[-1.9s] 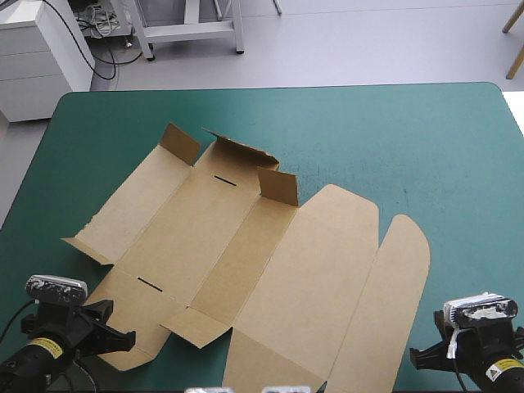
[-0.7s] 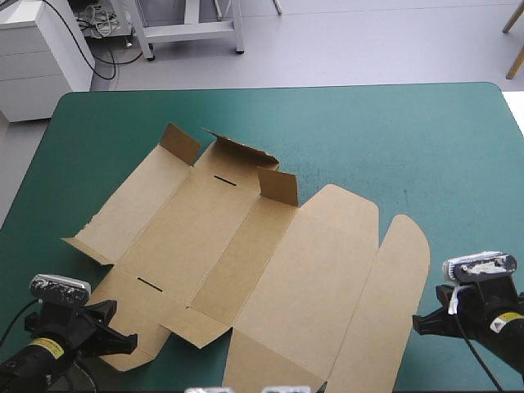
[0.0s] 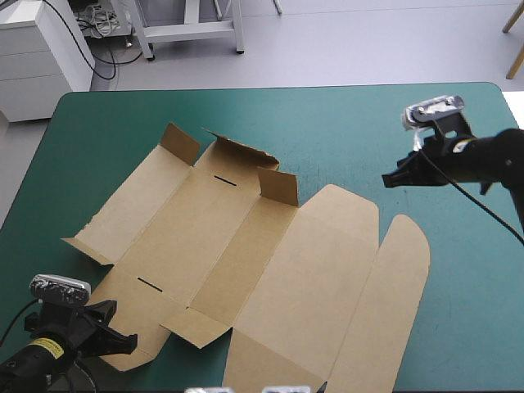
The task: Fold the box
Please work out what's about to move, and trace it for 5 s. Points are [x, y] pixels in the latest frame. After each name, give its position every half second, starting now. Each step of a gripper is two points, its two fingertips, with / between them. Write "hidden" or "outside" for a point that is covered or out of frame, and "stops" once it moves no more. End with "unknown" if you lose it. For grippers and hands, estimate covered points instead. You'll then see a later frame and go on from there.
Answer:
right gripper: [382, 176]/[386, 186] [336, 171]/[340, 180] [289, 166]/[295, 173] [279, 169]/[289, 173] [278, 182]/[289, 180] [274, 189]/[287, 184] [272, 190]/[278, 188] [271, 191]/[277, 189] [258, 193]/[262, 190] [244, 195]/[248, 192] [246, 191]/[251, 184]

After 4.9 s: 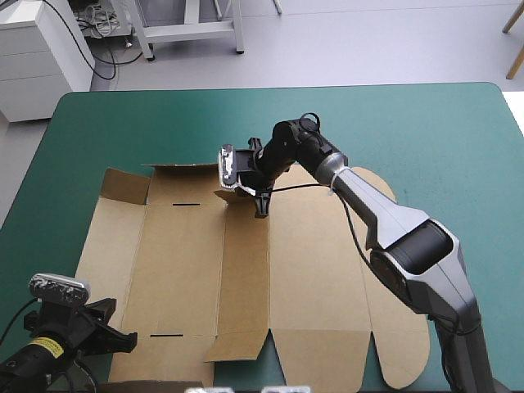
left gripper: [137, 336]/[133, 348] [137, 336]/[133, 348] [137, 336]/[133, 348] [137, 335]/[133, 347] [139, 313]/[136, 324] [120, 251]/[120, 259] [57, 217]/[60, 224] [32, 223]/[37, 230] [46, 231]/[51, 239] [74, 254]/[74, 262] [108, 277]/[103, 285]
right gripper: [239, 196]/[243, 191] [265, 176]/[272, 168] [384, 167]/[388, 175] [411, 230]/[415, 241] [425, 273]/[429, 286] stops

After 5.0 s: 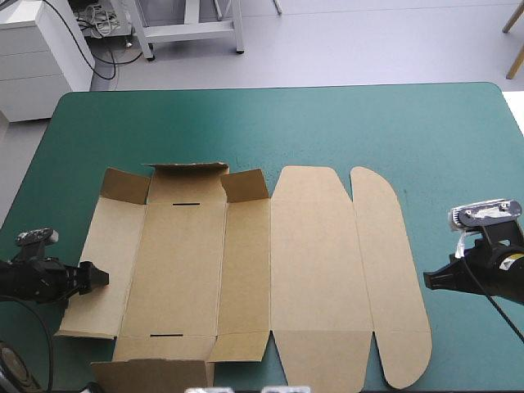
brown cardboard box: [251, 273] [251, 273] [251, 273] [252, 274] [262, 269] [281, 262] [295, 263] [303, 266] [306, 271] stops
left gripper: [108, 277]/[103, 285] [113, 282]/[109, 289] [117, 287]/[114, 294] [120, 272]/[116, 282] [141, 243]/[135, 253] [179, 215]/[172, 222] [217, 200]/[212, 202] [255, 179]/[255, 173] [266, 187]/[267, 178] stops
right gripper: [424, 274]/[428, 287] [424, 274]/[428, 287] [424, 274]/[428, 287] [424, 274]/[428, 287] [424, 274]/[428, 287] [424, 274]/[428, 287] [424, 274]/[428, 287] [424, 274]/[428, 287] [424, 274]/[428, 287] [423, 277]/[427, 289] [421, 251]/[424, 263]

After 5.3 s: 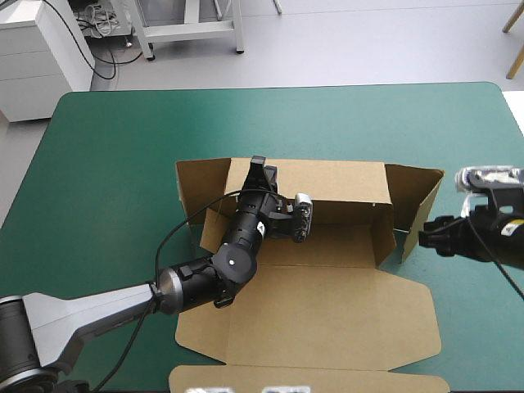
brown cardboard box: [308, 270] [308, 270] [308, 270] [305, 271] [302, 271] [297, 272] [297, 272] [300, 269] [298, 269] stops
right gripper: [419, 233]/[421, 245] [415, 146]/[416, 156] [404, 144]/[409, 157] [400, 187]/[406, 197] [385, 231]/[388, 241] [382, 243]/[387, 252] [374, 240]/[382, 249] [359, 214]/[366, 231] [350, 209]/[355, 229] [346, 219]/[352, 227] [351, 229]/[359, 216]

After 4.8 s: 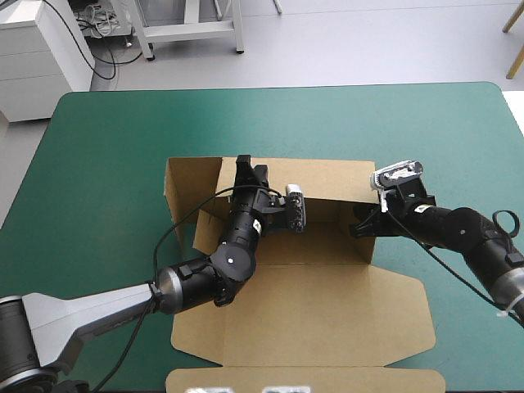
brown cardboard box: [294, 270] [295, 269] [294, 268] [293, 268] [297, 266] [298, 263] [302, 260] [305, 258] stops
left gripper: [259, 185]/[260, 175] [260, 185]/[261, 175] [260, 181]/[265, 174] [259, 166]/[280, 168] [246, 168]/[282, 167] [140, 132]/[227, 119] [120, 135]/[159, 136] [113, 148]/[111, 158] [102, 160]/[102, 168] [103, 169]/[103, 176] [106, 172]/[106, 180]
right gripper: [350, 231]/[357, 214] [353, 226]/[363, 219] [354, 219]/[363, 216] [352, 215]/[362, 213] [347, 202]/[357, 201] [348, 184]/[358, 185] [337, 168]/[352, 175] [329, 152]/[347, 163] [332, 135]/[347, 147] [335, 142]/[350, 155] [334, 161]/[352, 176]

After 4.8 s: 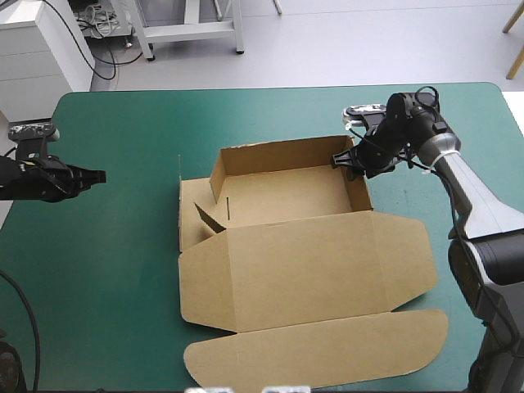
brown cardboard box: [305, 256] [314, 257] [318, 254] [298, 233] [278, 217] [258, 240] [266, 238] [266, 238] [258, 237] [243, 245] [237, 256]
left gripper: [105, 173]/[105, 181] [107, 170]/[108, 178] [113, 167]/[114, 175] [134, 162]/[134, 170] [153, 158]/[153, 166] [164, 162]/[164, 168] [178, 166]/[178, 172] [178, 167]/[178, 173] [180, 167]/[180, 174] [176, 176]/[176, 183] [169, 189]/[168, 196]
right gripper: [332, 161]/[350, 177] [335, 160]/[355, 175] [338, 156]/[358, 170] [339, 138]/[354, 150] [334, 124]/[344, 135] [291, 141]/[305, 150] [288, 140]/[304, 149] [289, 141]/[305, 150] [289, 140]/[306, 151] [275, 147]/[292, 156] [261, 155]/[278, 162]

